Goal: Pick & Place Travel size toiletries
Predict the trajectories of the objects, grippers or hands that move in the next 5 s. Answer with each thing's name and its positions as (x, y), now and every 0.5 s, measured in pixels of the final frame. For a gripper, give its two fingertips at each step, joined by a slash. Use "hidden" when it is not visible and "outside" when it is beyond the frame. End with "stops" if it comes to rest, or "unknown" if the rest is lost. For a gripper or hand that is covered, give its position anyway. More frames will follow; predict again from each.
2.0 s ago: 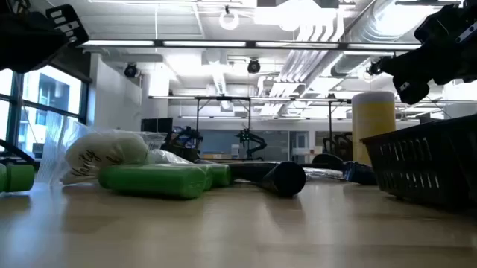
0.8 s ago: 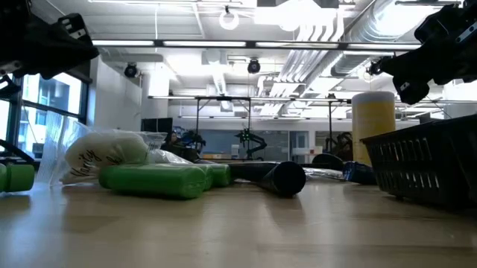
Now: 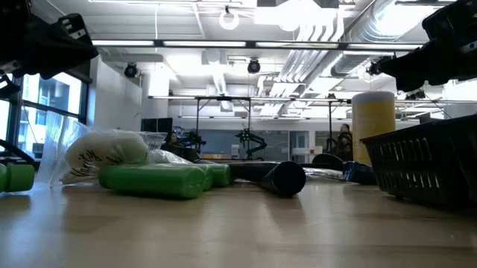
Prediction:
robot's left gripper: (92, 58)/(92, 58) (83, 50)/(83, 50) (84, 50)/(84, 50) (85, 46)/(85, 46) (86, 46)/(86, 46) (86, 46)/(86, 46) (86, 46)/(86, 46) (86, 46)/(86, 46) (87, 46)/(87, 46) (104, 57)/(104, 57) (114, 64)/(114, 64)
robot's right gripper: (380, 68)/(380, 68) (385, 60)/(385, 60) (384, 59)/(384, 60) (384, 59)/(384, 59) (386, 58)/(386, 58) (380, 65)/(380, 65) (371, 67)/(371, 67) (357, 68)/(357, 68) (351, 90)/(351, 90) (347, 110)/(347, 110) (358, 132)/(358, 132)

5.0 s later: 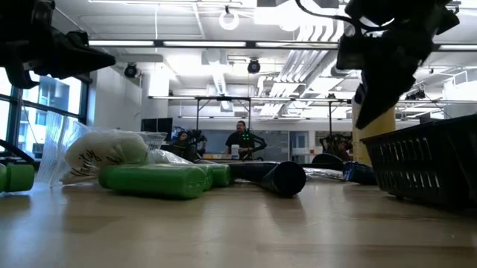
robot's right gripper: (358, 132)/(358, 132) (353, 132)/(353, 132) (357, 129)/(351, 134) (357, 141)/(350, 145) (354, 157)/(347, 160) (355, 166)/(347, 167) (357, 185)/(348, 183) (355, 184)/(350, 184) (352, 181)/(348, 181) (348, 176)/(342, 178) (349, 177)/(343, 178)

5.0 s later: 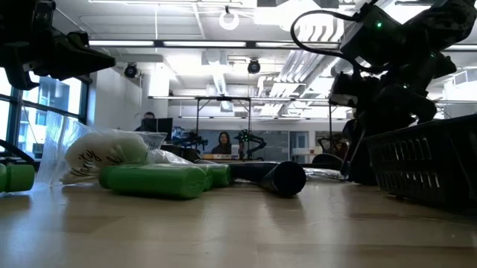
dark blue packet: (369, 173) (369, 173) (369, 173) (370, 173) (371, 173) (371, 173) (374, 173) (375, 173) (388, 149) (404, 119) (422, 99)
robot's right gripper: (349, 177)/(343, 178) (348, 176)/(342, 177) (347, 176)/(343, 177) (347, 176)/(343, 177) (350, 178)/(344, 179) (349, 179)/(345, 179) (356, 183)/(352, 183) (354, 182)/(350, 182) (343, 152)/(341, 155) (344, 87)/(340, 96) (374, 82)/(367, 95)

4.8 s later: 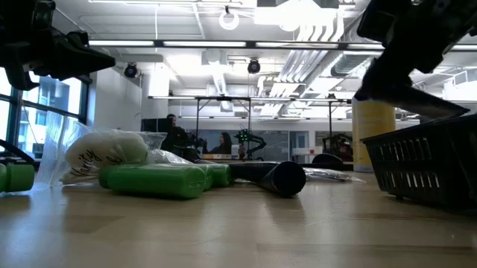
dark blue packet: (414, 101) (435, 95) (443, 119) (432, 154) (425, 175) stops
robot's right gripper: (363, 83)/(357, 95) (390, 80)/(380, 97) (416, 96)/(402, 114) (430, 85)/(406, 117) (429, 79)/(404, 116) (404, 53)/(386, 86) (337, 33)/(333, 47) (316, 41)/(314, 49) (305, 69)/(307, 74) (303, 98)/(305, 100) (317, 130)/(318, 130)

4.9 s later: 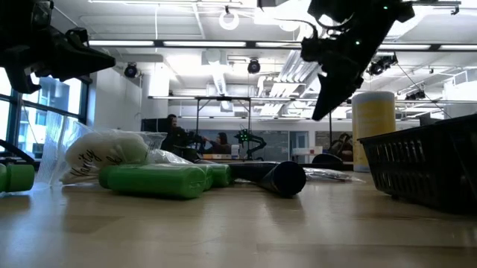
robot's right gripper: (315, 124)/(316, 123) (317, 139)/(319, 138) (328, 149)/(330, 148) (331, 160)/(337, 161) (322, 153)/(327, 159) (324, 154)/(324, 152) (317, 150)/(314, 146) (302, 146)/(304, 144) (308, 179)/(310, 171) (312, 175)/(314, 167) (308, 184)/(311, 175)

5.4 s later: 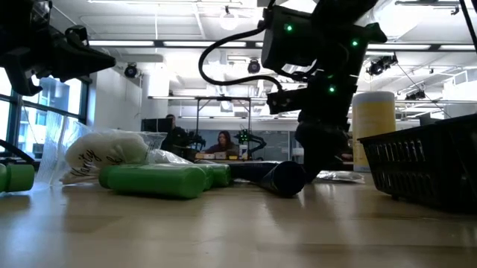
black item in clear wrapper: (329, 176) (322, 167) (314, 158) (310, 154) (322, 168) (327, 173) (327, 173) (328, 173) (330, 173) (328, 163) (312, 127)
robot's right gripper: (308, 184)/(311, 174) (312, 181)/(312, 181) (308, 127)/(308, 127) (305, 101)/(305, 101) (326, 117)/(326, 117) (320, 137)/(322, 137) (311, 169)/(315, 161) (309, 176)/(317, 169) (314, 176)/(314, 176) (313, 160)/(313, 160) (295, 98)/(295, 98)

